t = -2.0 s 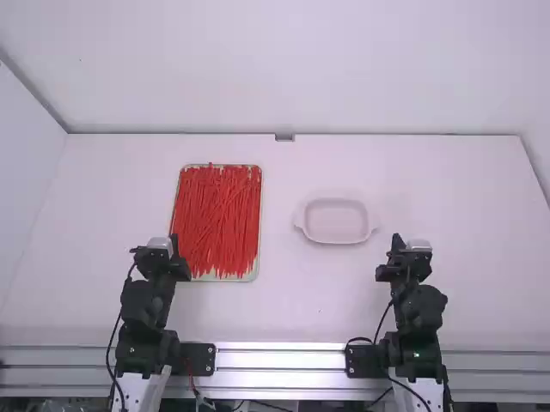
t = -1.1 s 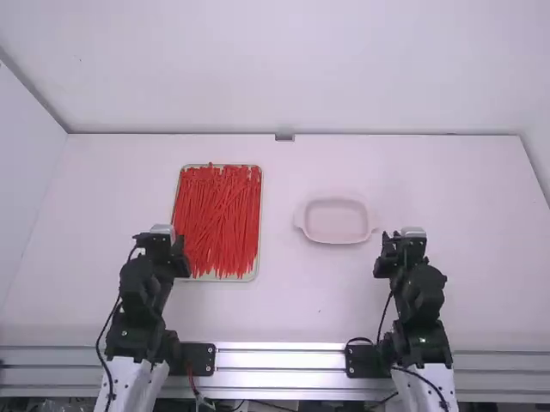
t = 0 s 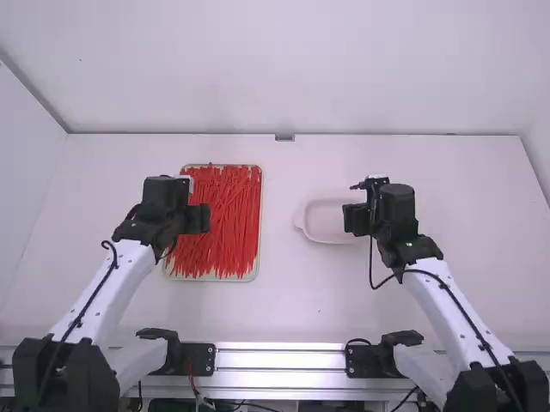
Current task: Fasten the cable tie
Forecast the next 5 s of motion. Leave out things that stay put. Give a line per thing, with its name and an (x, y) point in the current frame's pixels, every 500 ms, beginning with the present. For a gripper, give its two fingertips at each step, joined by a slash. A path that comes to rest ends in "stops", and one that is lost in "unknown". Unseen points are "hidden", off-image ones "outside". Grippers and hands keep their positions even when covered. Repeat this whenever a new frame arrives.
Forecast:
robot's left gripper: (179, 213)/(209, 213) (183, 214)/(217, 214) (184, 213)/(218, 212) (188, 214)/(222, 212) (189, 205)/(222, 206) (186, 196)/(221, 197) (186, 191)/(221, 194) (187, 175)/(222, 181) (192, 160)/(225, 165) (189, 158)/(222, 158) (195, 167)/(226, 168)
robot's right gripper: (342, 207)/(373, 203) (329, 206)/(363, 200) (325, 208)/(358, 202) (324, 209)/(357, 202) (324, 207)/(357, 200) (321, 209)/(353, 201) (314, 208)/(345, 198) (307, 207)/(337, 196) stops

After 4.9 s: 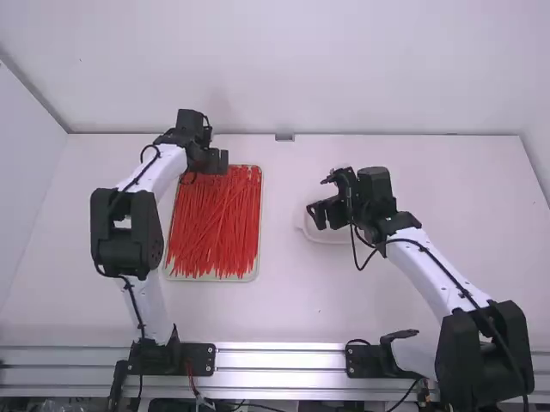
robot's left gripper: (194, 164)/(225, 165) (197, 174)/(227, 178) (204, 175)/(227, 183) (206, 170)/(225, 178) (211, 179)/(223, 184) (212, 179)/(222, 182) (214, 178)/(223, 182) (215, 182)/(223, 185) (217, 180)/(220, 181) stops

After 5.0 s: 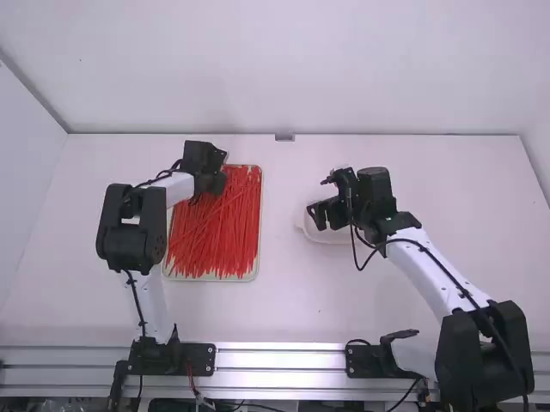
red cable tie: (209, 219) (209, 219) (209, 215) (210, 199) (210, 178) (202, 172) (194, 166) (187, 161) (194, 188) (219, 193) (247, 193)
robot's left gripper: (217, 178)/(221, 179) (218, 180)/(219, 181) (218, 170)/(219, 170) (218, 147)/(219, 147) (216, 119)/(217, 119) (215, 104)/(216, 105) (203, 85)/(204, 86) (190, 87)/(191, 87) (188, 115)/(189, 115) (211, 138)/(212, 138) (246, 146)/(247, 147)
robot's right gripper: (307, 209)/(337, 197) (307, 209)/(337, 197) (307, 209)/(337, 197) (307, 209)/(337, 197) (307, 209)/(337, 197) (314, 205)/(344, 193) (313, 200)/(344, 189) (310, 198)/(340, 186) (301, 191)/(327, 177) (289, 186)/(310, 168) (263, 194)/(282, 169)

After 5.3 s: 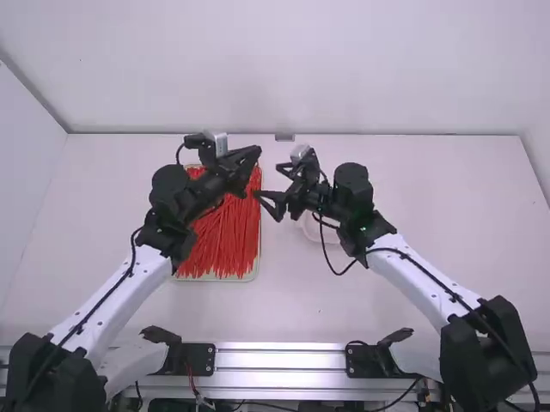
red cable tie: (266, 194) (271, 194) (276, 194) (282, 194) (300, 192) (312, 189) (302, 181) (289, 180) (288, 178) stops
robot's left gripper: (258, 149)/(259, 149) (261, 148)/(262, 148) (261, 148)/(262, 148) (253, 144)/(266, 151) (247, 142)/(272, 168) (241, 139)/(257, 177) (261, 121)/(263, 162) (283, 117)/(278, 156) (291, 126)/(287, 153) (291, 131)/(288, 147) (291, 132)/(289, 145)
robot's right gripper: (254, 193)/(276, 168) (258, 182)/(268, 172) (263, 177)/(263, 177) (275, 171)/(275, 171) (300, 169)/(300, 169) (302, 172)/(302, 172) (301, 157)/(301, 157) (286, 159)/(286, 159) stops

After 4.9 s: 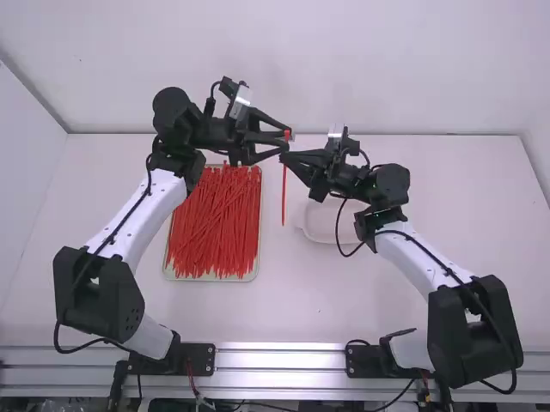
red cable tie: (284, 178) (284, 177) (282, 178) (275, 177) (265, 171) (264, 180) (269, 188) (275, 195) stops
robot's left gripper: (291, 131)/(289, 146) (290, 139)/(290, 139) (290, 138)/(290, 138) (279, 130)/(279, 130) (265, 120)/(265, 120) (262, 126)/(262, 126) (264, 137)/(264, 137) (278, 143)/(278, 143) stops
robot's right gripper: (282, 157)/(282, 157) (281, 157)/(281, 157) (284, 160)/(286, 153) (287, 173)/(298, 143) (272, 199)/(280, 154) (291, 214)/(291, 167) (299, 214)/(299, 175) (283, 225)/(282, 200) (281, 232)/(280, 210) (279, 229)/(278, 220) (279, 227)/(279, 223)

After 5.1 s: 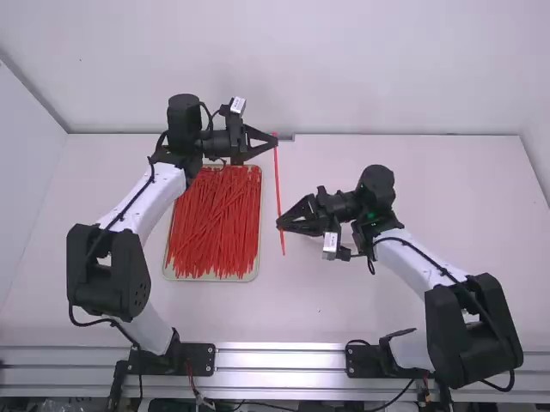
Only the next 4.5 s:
red cable tie: (278, 193) (278, 191) (278, 191) (278, 191) (279, 189) (280, 187) (278, 187) (275, 181) (273, 166) (274, 156)
robot's left gripper: (277, 141)/(277, 141) (276, 140)/(276, 140) (276, 140)/(276, 140) (276, 140)/(276, 140) (276, 140)/(276, 140) (276, 140)/(276, 140) (276, 140)/(276, 140) (276, 140)/(276, 140) (277, 128)/(277, 128) (277, 129)/(277, 129)
robot's right gripper: (279, 227)/(279, 224) (279, 226)/(279, 226) (279, 225)/(279, 225) (279, 225)/(279, 225) (280, 225)/(280, 225) (281, 223)/(281, 223) (279, 223)/(279, 223) (274, 208)/(274, 208) (269, 180)/(269, 180) (271, 174)/(271, 174)

